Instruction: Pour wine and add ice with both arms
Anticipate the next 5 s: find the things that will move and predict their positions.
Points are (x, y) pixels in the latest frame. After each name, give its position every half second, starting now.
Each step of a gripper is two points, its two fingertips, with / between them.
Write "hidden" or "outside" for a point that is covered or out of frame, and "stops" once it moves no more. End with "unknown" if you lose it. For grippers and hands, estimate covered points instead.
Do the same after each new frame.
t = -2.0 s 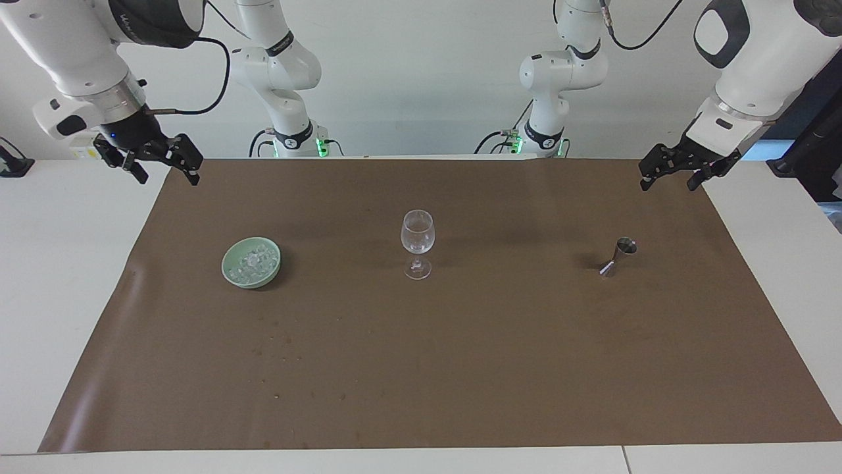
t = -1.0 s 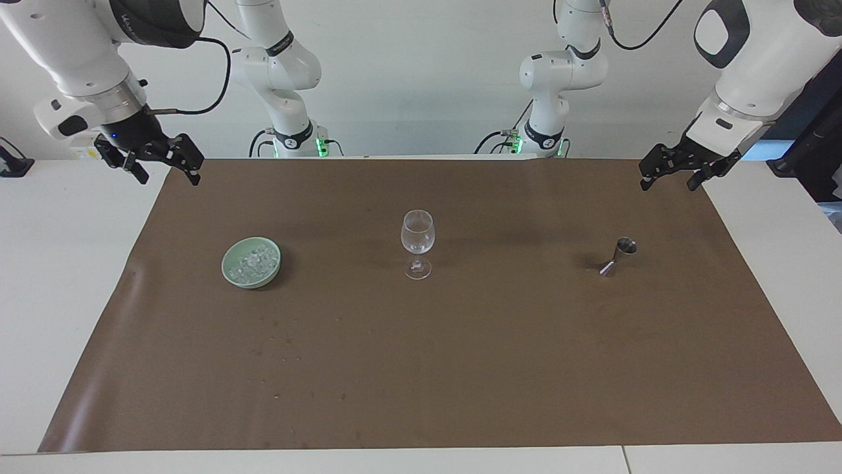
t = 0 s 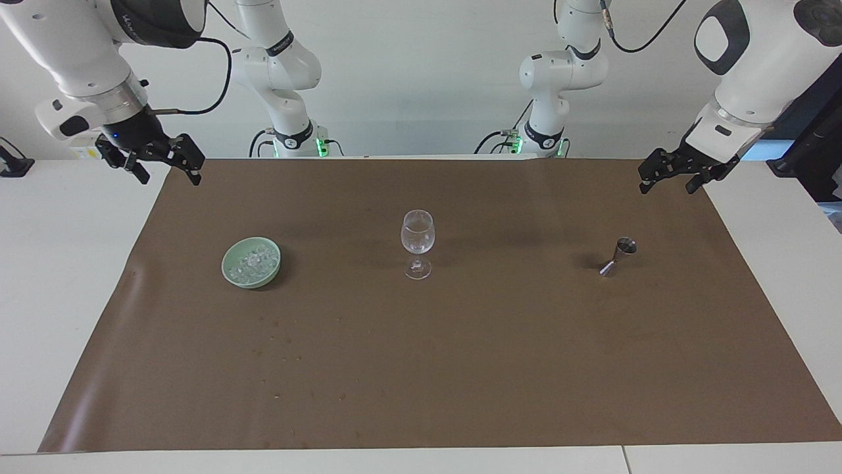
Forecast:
robot's left gripper: (646, 192)/(690, 192) (658, 233)/(693, 227) (663, 259)/(677, 237) (669, 289)/(662, 256) (654, 273)/(639, 242) (638, 269)/(617, 241) (641, 271)/(614, 246) (631, 277)/(604, 252) (632, 278)/(604, 253) (623, 275)/(608, 262) (622, 272)/(615, 266)

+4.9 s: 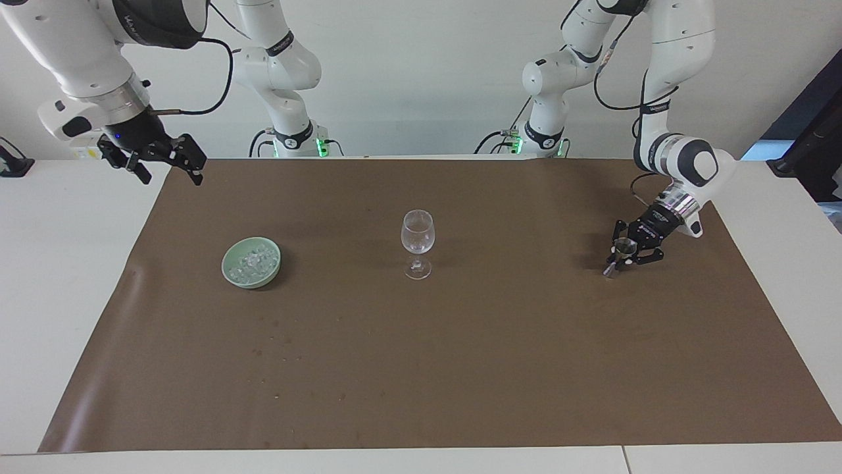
metal jigger: (618, 257) (624, 251) (618, 242) (581, 233) (530, 230) (482, 222) (459, 216) (458, 218) (453, 224) stops
robot's left gripper: (620, 272)/(613, 266) (625, 268)/(619, 263) (622, 258)/(615, 252) (584, 248)/(578, 241) (528, 243)/(522, 235) (477, 237)/(474, 229) (458, 228)/(457, 222) (459, 231)/(458, 225) (451, 236)/(451, 229) stops

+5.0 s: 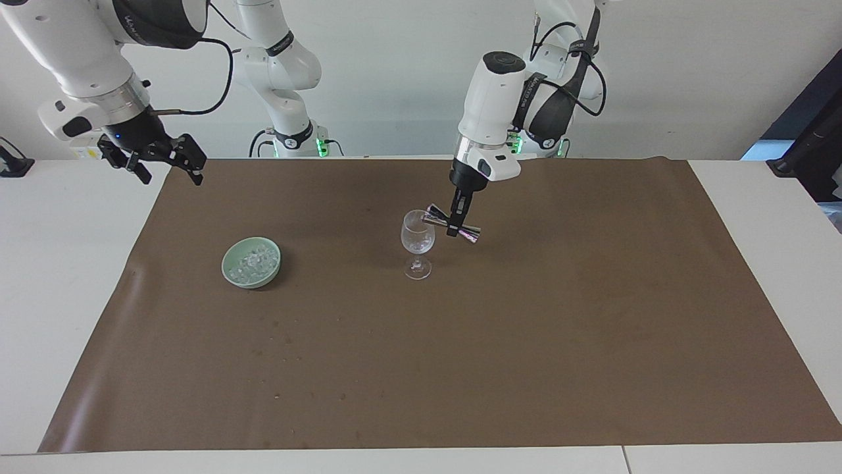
metal jigger: (451, 224) (452, 223) (450, 221) (447, 219) (445, 219) (450, 222) (465, 231) (505, 247) (588, 257) (620, 267) (627, 279)
robot's left gripper: (451, 236)/(452, 230) (453, 233)/(456, 228) (452, 233)/(456, 228) (446, 230)/(450, 226) (445, 229)/(449, 225) (445, 230)/(448, 225) (461, 242)/(461, 236) (504, 260)/(503, 253) (592, 271)/(587, 264) (628, 285)/(621, 279) (631, 296)/(622, 291)
robot's right gripper: (150, 180)/(197, 181) (150, 180)/(197, 181) (150, 180)/(197, 181) (150, 180)/(197, 181) (152, 180)/(199, 181) (178, 196)/(221, 196) (210, 238)/(248, 237) (233, 260)/(263, 258) stops

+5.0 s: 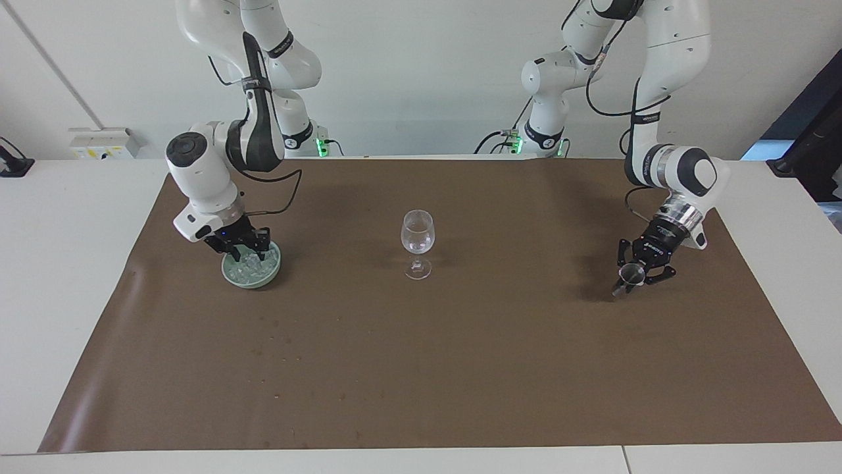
metal jigger: (628, 279) (621, 272) (617, 266) stops
clear ice cube: (251, 261) (251, 261) (251, 261) (251, 261) (251, 261) (251, 261) (248, 260) (246, 249) (314, 227) (389, 221) (416, 221)
robot's left gripper: (631, 295)/(622, 290) (624, 292)/(616, 287) (620, 279)/(612, 274) (627, 280)/(605, 268) (632, 279)/(598, 260) (636, 271)/(608, 249) (653, 267)/(634, 245) (691, 256)/(685, 234) (670, 245)/(685, 226) (629, 219)/(663, 211) (643, 189)/(684, 185)
robot's right gripper: (238, 261)/(260, 260) (238, 261)/(261, 260) (240, 263)/(260, 262) (241, 263)/(259, 263) (242, 263)/(260, 262) (244, 261)/(259, 261) (246, 262)/(255, 262) (239, 250)/(248, 250) (309, 225)/(319, 226) (400, 221)/(411, 222) (413, 225)/(423, 226)

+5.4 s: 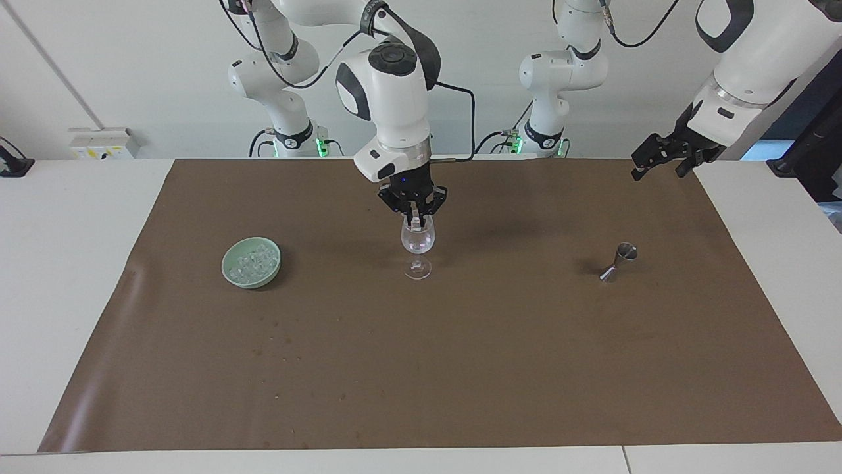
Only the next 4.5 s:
clear ice cube: (416, 224) (418, 222) (418, 242) stops
robot's right gripper: (412, 225)/(422, 226) (415, 222)/(424, 223) (408, 220)/(430, 222) (375, 228)/(406, 233) (248, 226)/(291, 236) (168, 188)/(213, 196) (156, 167)/(204, 171) (152, 163)/(199, 168) (147, 155)/(193, 160) (141, 153)/(188, 158)

